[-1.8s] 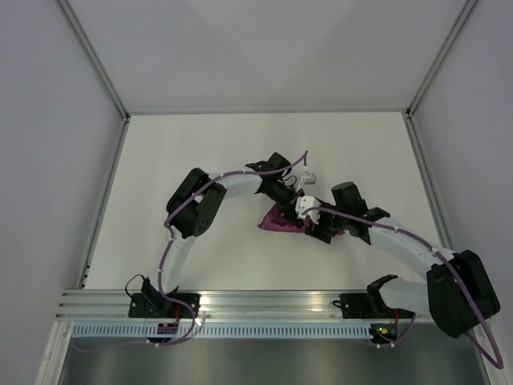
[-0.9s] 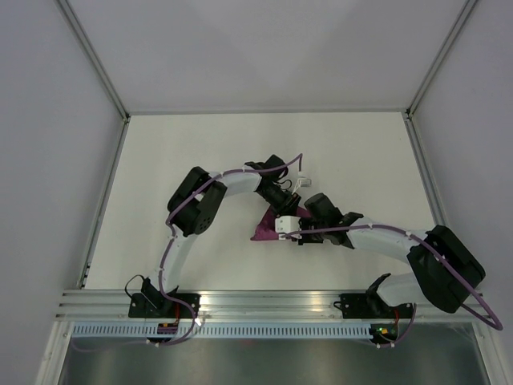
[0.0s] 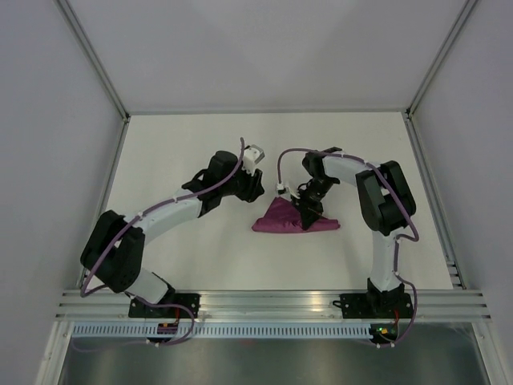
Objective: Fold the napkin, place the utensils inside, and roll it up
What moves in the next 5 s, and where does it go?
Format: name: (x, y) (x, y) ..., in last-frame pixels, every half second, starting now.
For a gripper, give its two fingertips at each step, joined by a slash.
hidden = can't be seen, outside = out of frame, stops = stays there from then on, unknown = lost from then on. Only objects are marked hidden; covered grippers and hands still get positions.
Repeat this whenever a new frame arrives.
robot's left gripper: (257, 186)/(264, 191) (279, 212)/(286, 223) (293, 220)/(297, 232) (300, 224)/(301, 228) (302, 224)/(303, 227) (304, 223)/(304, 226) (303, 220)/(304, 222) (303, 221)/(304, 223) (301, 226)/(302, 227) (294, 214)/(297, 218) (268, 184)/(274, 188)
robot's right gripper: (304, 228)/(304, 226) (303, 228)/(303, 226) (303, 228)/(303, 227) (303, 228)/(303, 227) (304, 226)/(304, 223) (302, 202)/(304, 193) (325, 186)/(334, 175) (313, 233)/(317, 214) (303, 226)/(303, 221) (304, 226)/(304, 222) (308, 219)/(308, 216)

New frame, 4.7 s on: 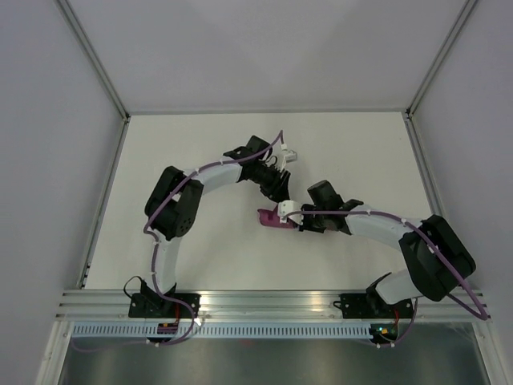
robot's left gripper: (286, 201)/(290, 205) (260, 187)/(267, 192) (279, 207)/(288, 217) (297, 214)/(302, 226) (302, 216)/(303, 221) (302, 217)/(303, 221) (303, 217)/(304, 221) (302, 215)/(303, 218) (303, 217)/(304, 219) (302, 223)/(303, 224) (295, 213)/(299, 215)
robot's right gripper: (305, 225)/(305, 222) (307, 218)/(307, 215) (306, 219)/(306, 217) (305, 221)/(305, 220) (305, 221)/(305, 220) (308, 223)/(307, 217) (313, 190)/(320, 179) (328, 193)/(338, 178) (311, 230)/(315, 211) (305, 226)/(306, 215) (304, 222)/(305, 217)

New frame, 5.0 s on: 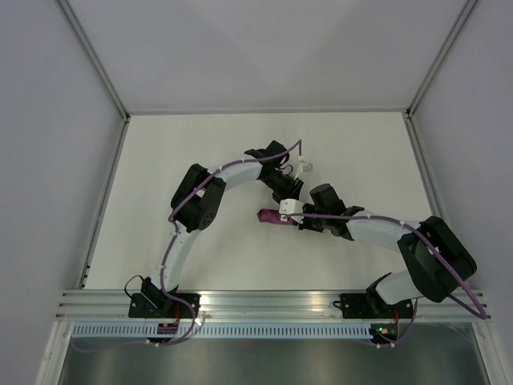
purple cloth napkin: (297, 220) (293, 210) (285, 196) (276, 187) (274, 186) (273, 186) (272, 188) (273, 189) stops
robot's left gripper: (295, 213)/(299, 215) (269, 168)/(276, 170) (243, 185)/(250, 184) (248, 191)/(254, 189) (256, 182)/(261, 181) (260, 178)/(265, 176) (264, 175)/(268, 173) stops
robot's right gripper: (304, 222)/(305, 217) (300, 215)/(301, 211) (288, 201)/(290, 197) (276, 191)/(278, 189) (272, 193)/(277, 189) (270, 195)/(275, 191) (266, 198)/(275, 193) (268, 200)/(278, 195) (270, 201)/(281, 195) (269, 197)/(281, 191) (273, 191)/(285, 185)

